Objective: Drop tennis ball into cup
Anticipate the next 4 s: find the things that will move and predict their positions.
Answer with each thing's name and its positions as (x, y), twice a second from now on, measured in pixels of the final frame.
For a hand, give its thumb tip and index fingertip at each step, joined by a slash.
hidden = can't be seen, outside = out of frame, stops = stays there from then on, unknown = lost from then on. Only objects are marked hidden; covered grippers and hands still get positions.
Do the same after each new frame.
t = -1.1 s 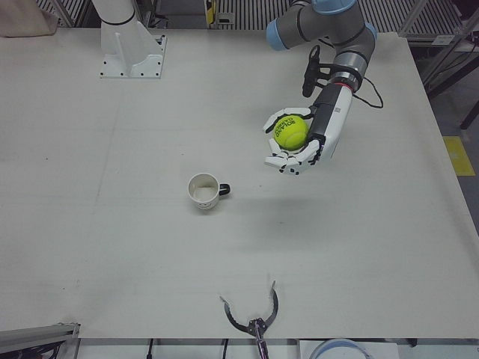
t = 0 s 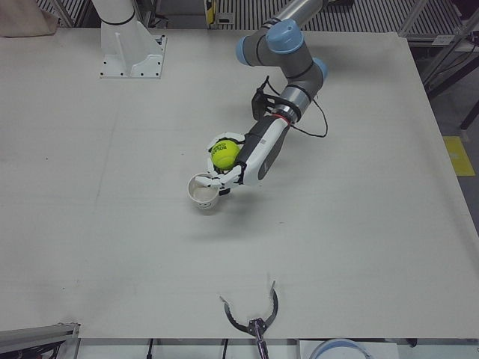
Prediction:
yellow tennis ball: (225, 155) (211, 167) (199, 170) (190, 169) (194, 172) (201, 176) (203, 181) (204, 187) (206, 192)
white robot hand: (208, 150)/(195, 179) (195, 162)/(182, 192) (185, 164)/(171, 198) (177, 161)/(163, 200) (180, 164)/(168, 207) (187, 168)/(176, 215) (205, 174)/(195, 222) (223, 181)/(214, 230) (241, 187)/(233, 237)

